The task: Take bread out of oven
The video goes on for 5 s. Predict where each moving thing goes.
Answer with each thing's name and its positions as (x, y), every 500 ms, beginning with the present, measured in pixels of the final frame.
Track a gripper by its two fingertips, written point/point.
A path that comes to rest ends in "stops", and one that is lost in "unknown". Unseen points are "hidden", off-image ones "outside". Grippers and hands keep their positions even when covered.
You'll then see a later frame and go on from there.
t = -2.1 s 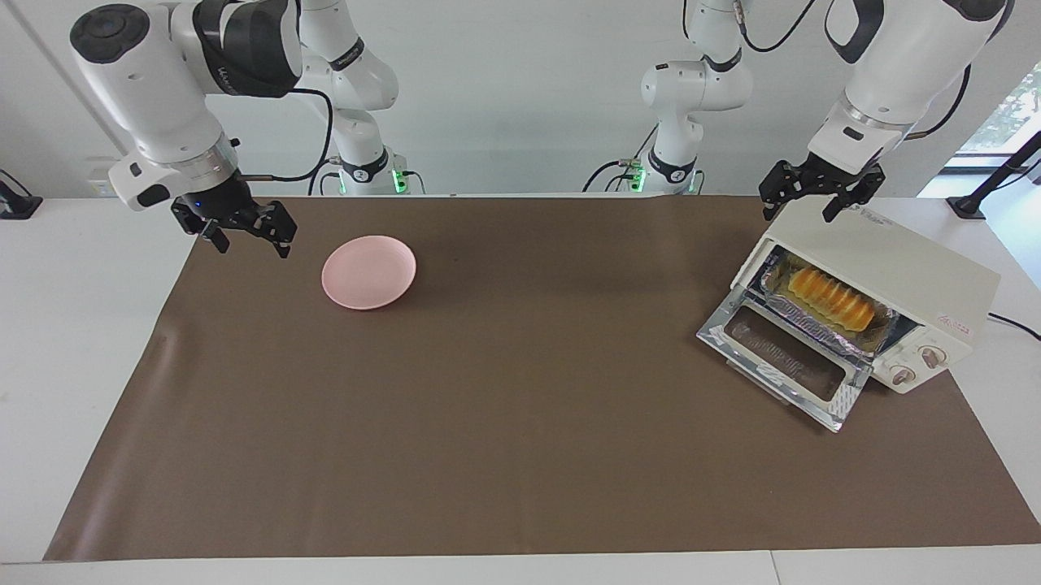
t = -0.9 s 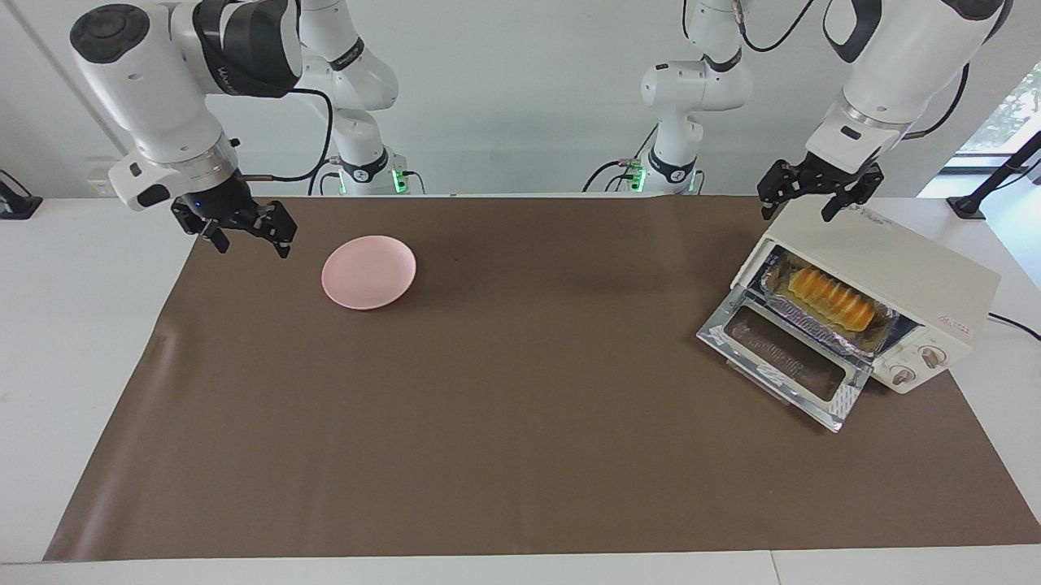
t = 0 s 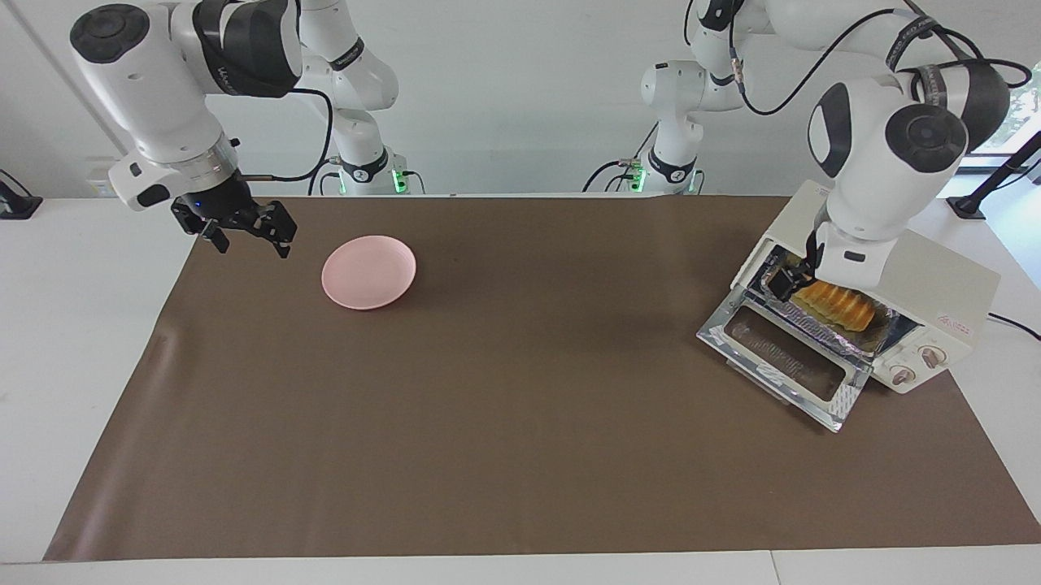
foil tray: (825, 304) (825, 304) (825, 304) (824, 304) (823, 306) (807, 315) (726, 345) (615, 332) (561, 321) (532, 314) (511, 310)
ridged yellow bread loaf: (831, 299) (831, 299) (831, 299) (831, 299) (830, 300) (813, 309) (728, 344) (619, 335) (568, 326) (542, 320) (522, 317)
robot's left gripper: (785, 297)/(834, 274) (788, 345)/(818, 308) (786, 342)/(810, 306) (785, 345)/(805, 314) (801, 333)/(801, 332) (794, 347)/(795, 347) (686, 364)/(687, 363) (562, 339)/(563, 339) (521, 323)/(522, 323) (481, 299)/(482, 299) (473, 302)/(474, 302)

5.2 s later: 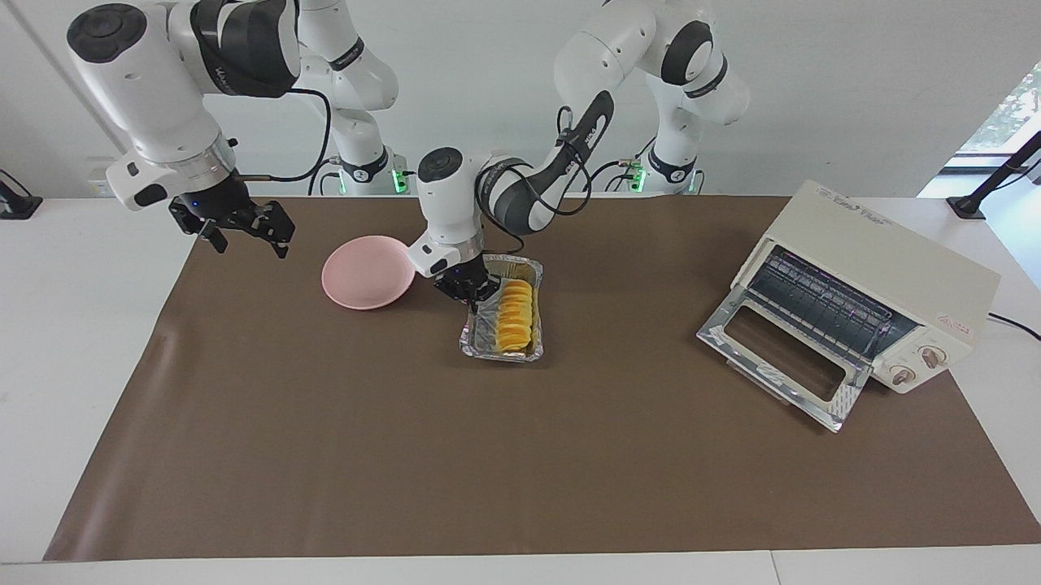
foil tray: (503, 309) (496, 309) (494, 310) (493, 310) (493, 310) (493, 310) (493, 310) (493, 315) (477, 326) (396, 348) (324, 361)
ridged yellow bread loaf: (514, 315) (509, 316) (508, 316) (507, 317) (507, 317) (507, 317) (507, 317) (506, 322) (490, 333) (412, 357) (343, 367)
robot's left gripper: (472, 308)/(472, 308) (465, 308)/(467, 308) (457, 310)/(487, 310) (495, 303)/(545, 300) (657, 274)/(715, 275) (740, 243)/(800, 244) (745, 210)/(803, 213) (766, 216)/(823, 218) (757, 220)/(815, 223) stops
robot's right gripper: (225, 248)/(282, 253) (229, 252)/(287, 254) (231, 255)/(289, 257) (273, 271)/(329, 269) (373, 295)/(423, 290) (431, 308)/(476, 309) (445, 307)/(487, 309) (460, 309)/(471, 310) (437, 330)/(438, 330) (325, 358)/(325, 358) (300, 357)/(301, 357)

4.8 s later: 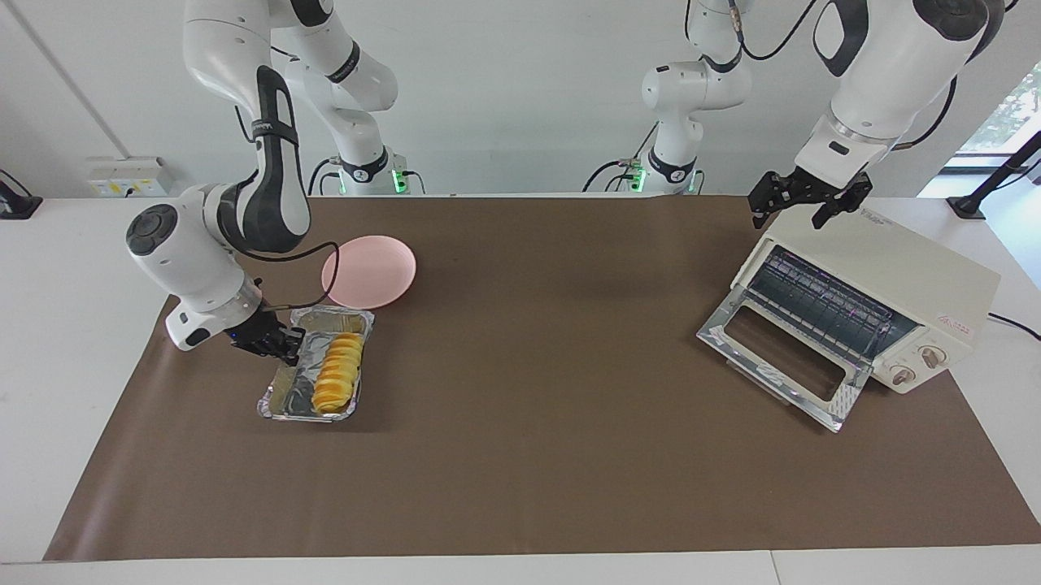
foil tray: (319, 364) (331, 357) (340, 355) stops
ridged yellow bread loaf: (338, 372) (351, 362) (358, 360) (362, 362) (364, 364) (364, 364) (363, 364) (360, 362) (353, 354) (338, 289) (358, 255)
robot's right gripper: (294, 361)/(294, 361) (308, 352)/(309, 352) (313, 350)/(314, 350) (312, 354)/(321, 354) (278, 355)/(323, 351) (319, 361)/(364, 358) (335, 361)/(373, 359) (350, 362)/(363, 361) (350, 353)/(354, 353) (332, 279)/(336, 279) (355, 248)/(358, 248)

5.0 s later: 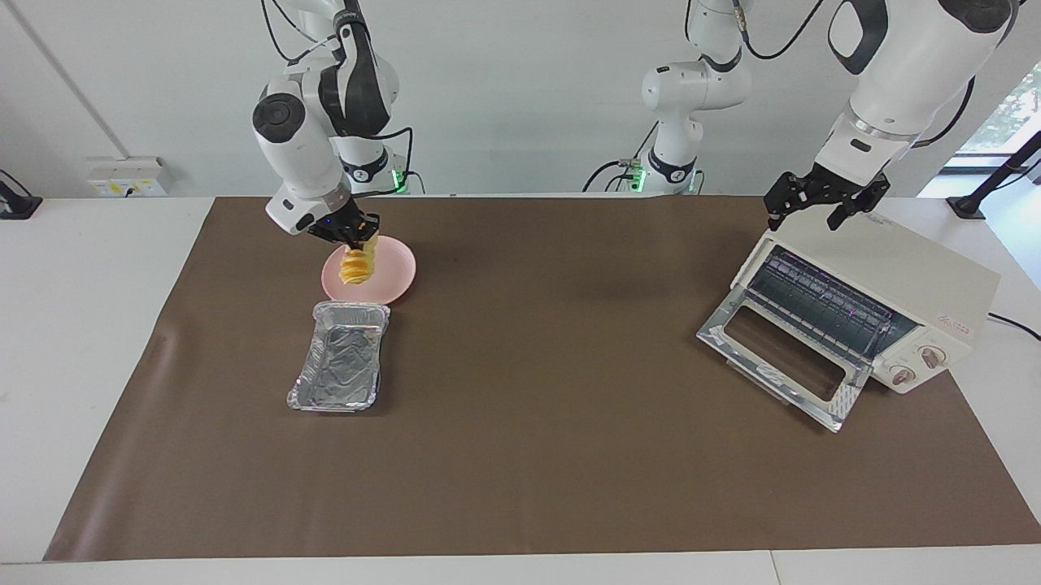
ridged yellow bread loaf: (358, 255) (366, 270) (373, 277) stops
robot's right gripper: (355, 248)/(358, 248) (364, 269)/(367, 268) (372, 276)/(375, 276) (361, 277)/(385, 275) (326, 260)/(374, 256) (270, 227)/(325, 226) (237, 226)/(296, 227) (222, 226)/(279, 229) stops

